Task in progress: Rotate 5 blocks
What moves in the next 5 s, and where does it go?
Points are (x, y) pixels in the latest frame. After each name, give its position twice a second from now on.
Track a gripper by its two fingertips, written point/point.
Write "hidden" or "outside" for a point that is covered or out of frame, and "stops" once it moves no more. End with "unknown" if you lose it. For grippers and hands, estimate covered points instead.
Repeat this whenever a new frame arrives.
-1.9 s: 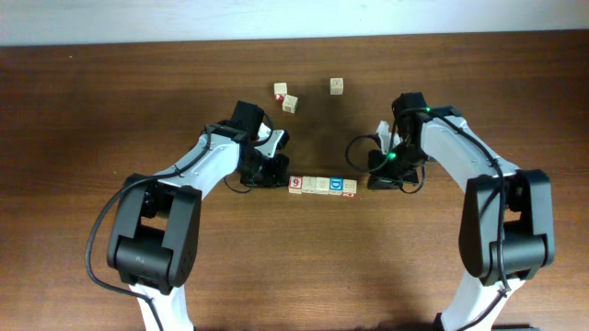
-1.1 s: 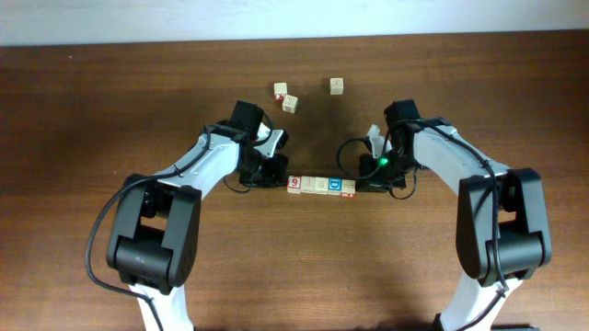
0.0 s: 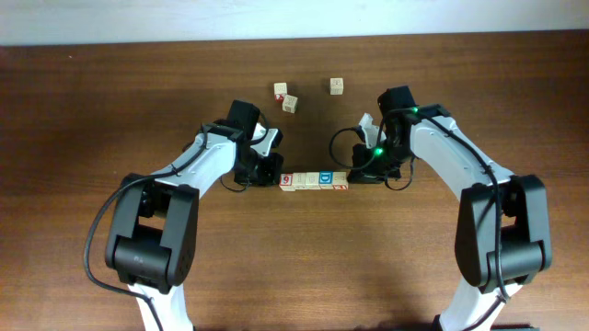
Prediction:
pale wooden picture block: (300, 181) (295, 181) (292, 180) (289, 179) (286, 178) stops
pale wooden picture block: (313, 180) (308, 181) (304, 178) (300, 176) (295, 174) (289, 174) (285, 175) stops
wooden block with blue D: (326, 180) (321, 181) (317, 178) (311, 174) (304, 171) (294, 169) (286, 168) stops
wooden block with red side: (341, 180) (335, 181) (331, 177) (325, 172) (314, 167) (300, 164) (288, 162) stops
robot's left gripper: (280, 181)/(280, 181) (277, 180)/(277, 180) (274, 180)/(274, 180) (272, 181)/(272, 181) (269, 181)/(269, 181) (269, 181)/(269, 181) (276, 182)/(276, 182) (250, 175)/(250, 175) (248, 174)/(248, 174) (247, 174)/(247, 174) (235, 169)/(235, 169)
robot's right gripper: (348, 180)/(348, 180) (344, 181)/(344, 181) (339, 176)/(339, 176) (330, 170)/(331, 170) (320, 165)/(320, 165) (307, 162)/(307, 162) (291, 161)/(291, 161) (287, 162)/(287, 162) stops

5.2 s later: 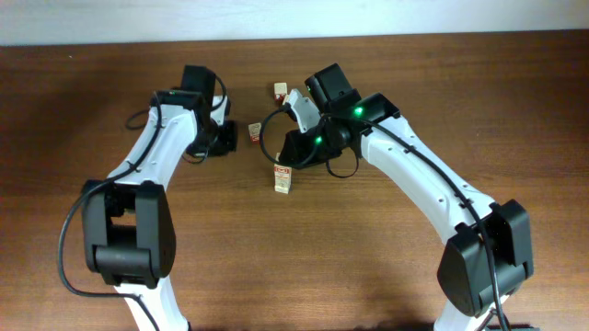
robot's left gripper: (227, 150)/(227, 150) (223, 126)/(223, 126) (222, 126)/(222, 126) (222, 127)/(222, 127) (222, 127)/(222, 127) (221, 127)/(221, 127) (159, 110)/(184, 108) (136, 118)/(191, 113) stops
robot's right gripper: (281, 162)/(286, 160) (277, 161)/(286, 158) (276, 159)/(286, 156) (273, 160)/(286, 156) (266, 165)/(279, 160) (266, 154)/(282, 149) (334, 99)/(383, 87) (454, 124)/(525, 112) (454, 114)/(528, 98) (419, 154)/(483, 107) (394, 191)/(445, 162)

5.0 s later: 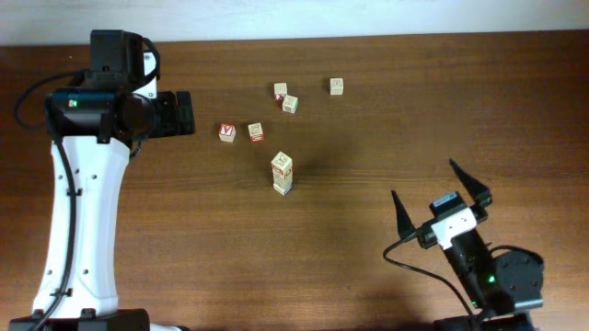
robot's left gripper: (136, 119)/(190, 113) (136, 119)/(190, 114) (136, 119)/(190, 114) (125, 126)/(180, 121) (101, 150)/(160, 139) (116, 191)/(171, 182) (123, 204)/(177, 198) (123, 213)/(177, 206) stops
robot's right gripper: (394, 191)/(445, 162) (386, 215)/(431, 190) stops

